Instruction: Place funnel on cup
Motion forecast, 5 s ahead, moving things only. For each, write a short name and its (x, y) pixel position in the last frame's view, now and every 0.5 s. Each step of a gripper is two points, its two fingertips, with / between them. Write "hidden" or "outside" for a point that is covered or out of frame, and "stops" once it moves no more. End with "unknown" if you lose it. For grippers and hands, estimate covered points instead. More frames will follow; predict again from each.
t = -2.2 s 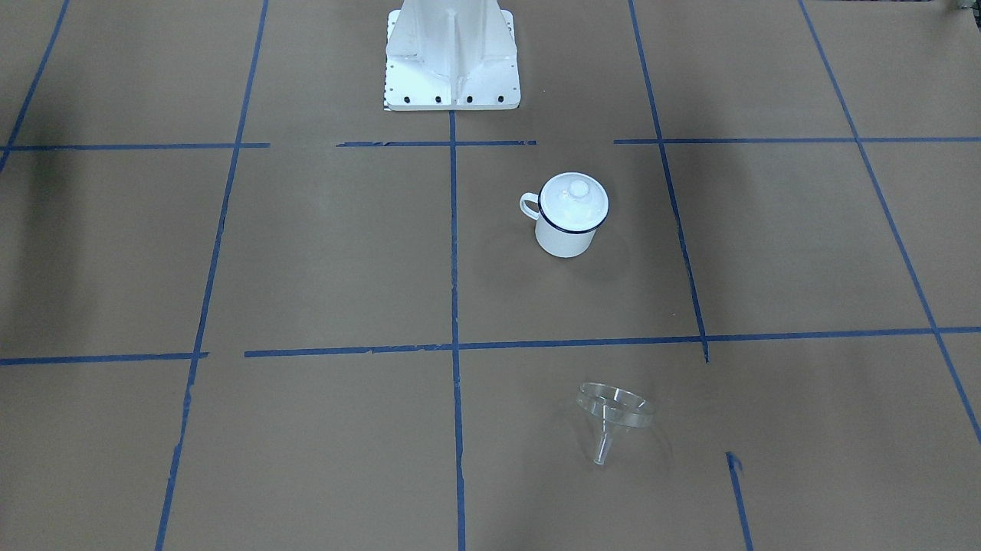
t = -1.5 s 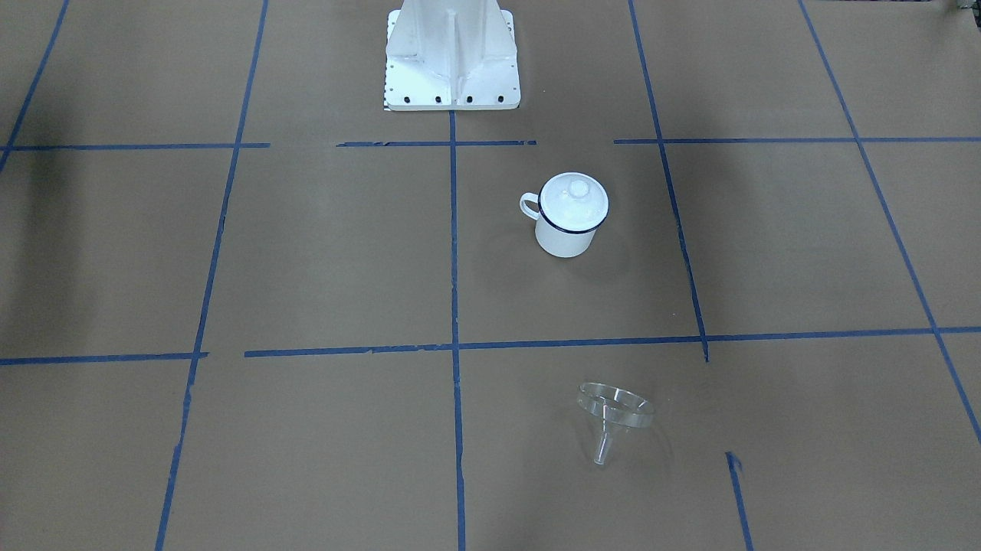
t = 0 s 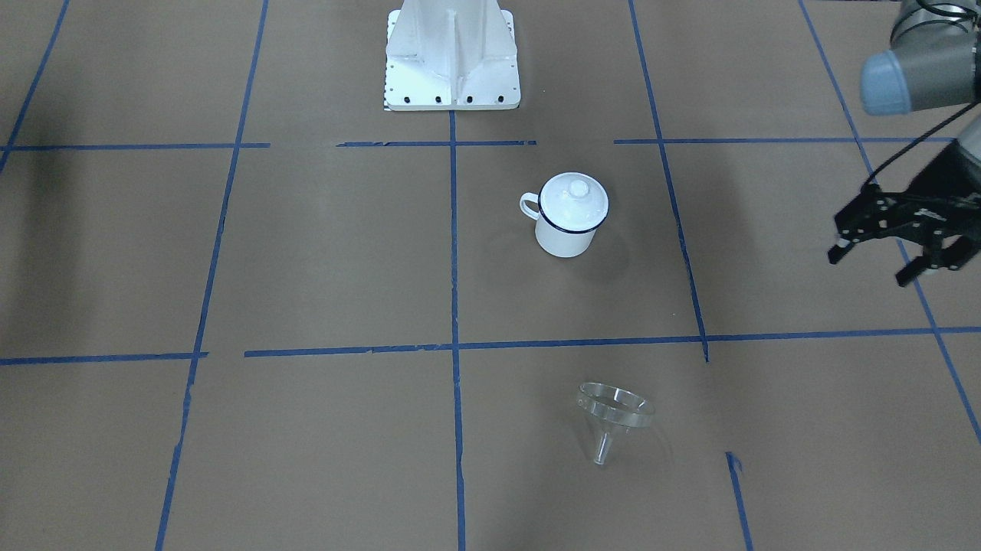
white round lid: (573, 199) (573, 199) (573, 199) (573, 200) (573, 200) (579, 191) (594, 186) (619, 197) (644, 208) (644, 216) (644, 217)
robot's left gripper: (810, 238)/(746, 226) (661, 184)/(604, 184) (610, 191)/(557, 196) (603, 193)/(553, 198) (589, 198)/(564, 200) (591, 188)/(571, 190) (646, 176)/(624, 176) (672, 198)/(652, 198) (660, 207)/(641, 208) (657, 214)/(638, 214) (664, 213)/(633, 214)

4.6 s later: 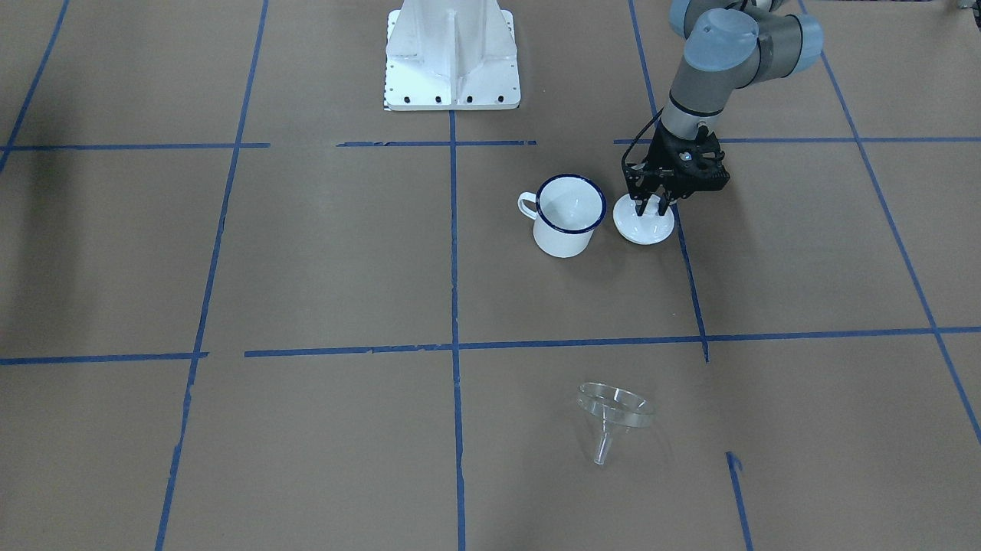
clear funnel: (613, 418) (613, 418) (613, 418) (613, 418) (613, 419) (613, 420) (614, 420) (616, 403) (622, 329) (627, 255) (625, 197)
robot's left gripper: (657, 214)/(639, 215) (672, 211)/(630, 211) (688, 234)/(640, 241) (647, 319)/(622, 339) (618, 391)/(605, 421) (611, 409)/(604, 430) (611, 422)/(611, 423) (609, 419)/(608, 420) (579, 351)/(579, 352) (592, 226)/(590, 226) (597, 184)/(595, 185)

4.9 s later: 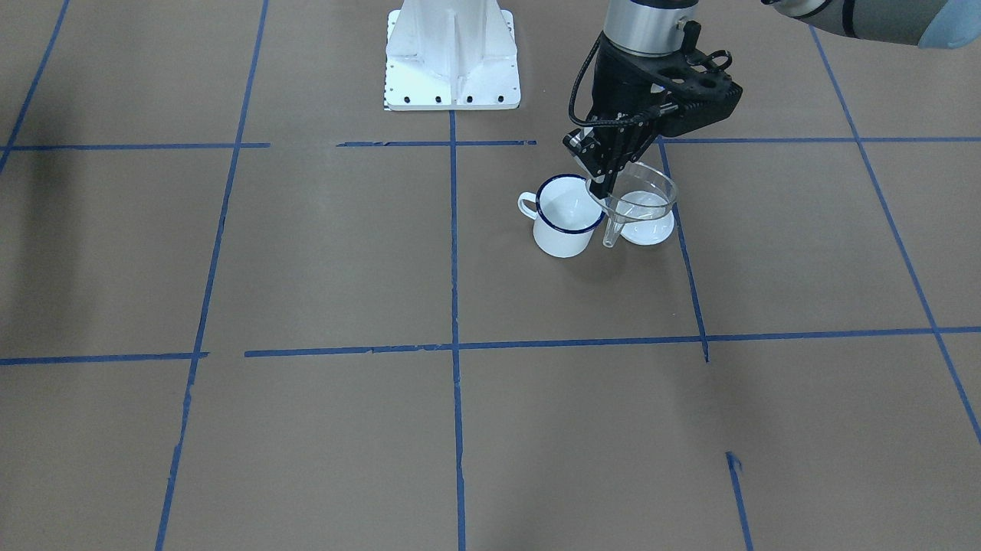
clear funnel: (632, 199) (603, 191) (583, 189) (575, 194) stops
robot's left gripper: (601, 190)/(599, 190) (566, 176)/(564, 177) (549, 196)/(547, 197) (542, 198)/(540, 198) (541, 197)/(539, 197) (557, 193)/(525, 202) (619, 194)/(558, 199) (847, 226)/(773, 213) outside outside outside

